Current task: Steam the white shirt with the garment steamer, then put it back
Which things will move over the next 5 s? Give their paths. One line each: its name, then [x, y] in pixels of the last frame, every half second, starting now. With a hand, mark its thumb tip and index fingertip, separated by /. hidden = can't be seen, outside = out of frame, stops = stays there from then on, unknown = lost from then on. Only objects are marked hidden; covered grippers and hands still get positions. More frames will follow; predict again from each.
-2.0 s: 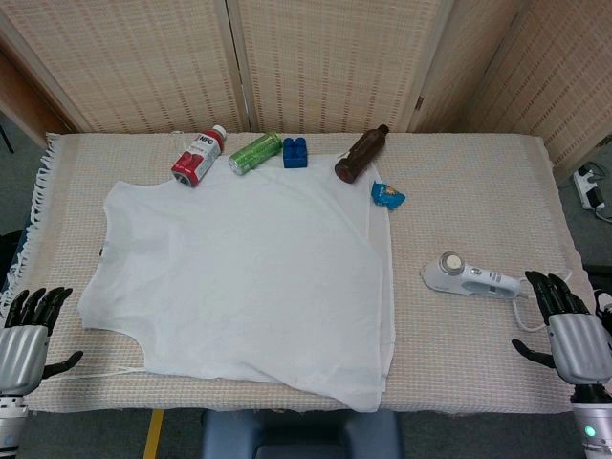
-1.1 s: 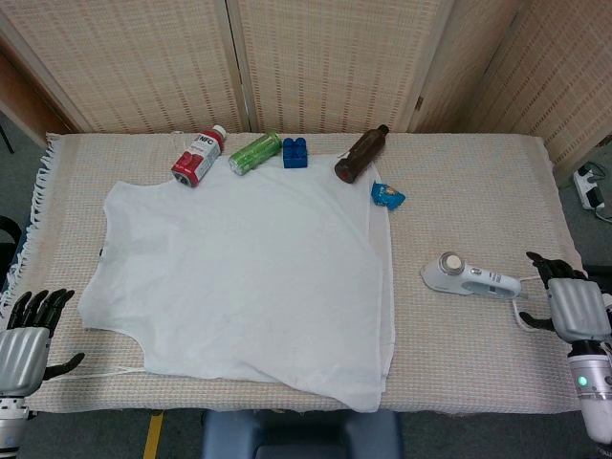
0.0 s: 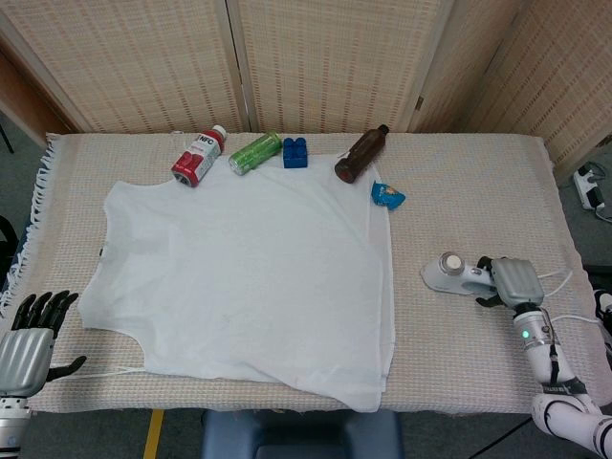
white handheld garment steamer: [468, 277] [469, 275] [469, 275] [462, 274] [429, 268] [378, 257] [341, 260] [332, 268] [335, 272] [370, 262] [364, 255]
left robot hand: [86, 358]/[77, 295] [86, 358]/[77, 295] [86, 358]/[78, 295] [93, 353]/[88, 290] [133, 336]/[141, 275] [203, 319]/[220, 280] [244, 322]/[258, 298] [243, 329]/[257, 300] [242, 335]/[257, 303] stops
right robot hand: [476, 299]/[478, 265] [471, 292]/[476, 266] [474, 286]/[477, 265] [468, 284]/[469, 265] [439, 277]/[439, 256] [389, 265]/[387, 243] [347, 266]/[343, 245] [333, 272]/[330, 252] [336, 275]/[333, 257] [373, 266]/[370, 247] [366, 261]/[364, 241]

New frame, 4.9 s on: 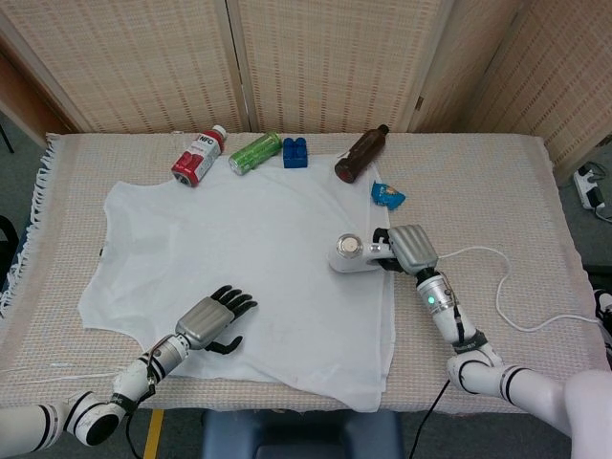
white handheld garment steamer: [374, 253] [322, 259] [336, 248] [374, 238] [360, 243] [328, 281] [344, 302] [367, 306] [335, 309] [344, 329] [371, 338]
right robot hand: [376, 260]/[374, 240] [325, 264]/[322, 245] [338, 252]/[337, 234] [377, 244]/[377, 226] [364, 251]/[362, 230] [333, 284]/[327, 266] [351, 305]/[343, 288] [376, 309]/[367, 291] [340, 309]/[332, 292] [352, 329]/[342, 314] [381, 339]/[370, 323]

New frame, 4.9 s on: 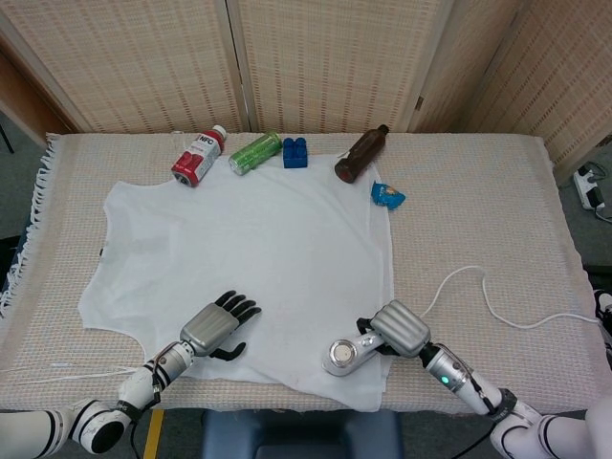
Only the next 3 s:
white handheld garment steamer: [363, 347] [402, 303] [448, 276] [457, 276] stops
left robot hand: [245, 343]/[261, 310] [246, 334]/[258, 296] [230, 320]/[231, 268] [219, 317]/[216, 260] [200, 307]/[192, 251] [126, 295]/[119, 242] [89, 343]/[74, 279]
right robot hand: [373, 347]/[361, 332] [411, 309]/[404, 290] [454, 284]/[453, 264] [454, 293]/[459, 244] [458, 301]/[469, 239] [497, 313]/[508, 256] [503, 342]/[524, 273]

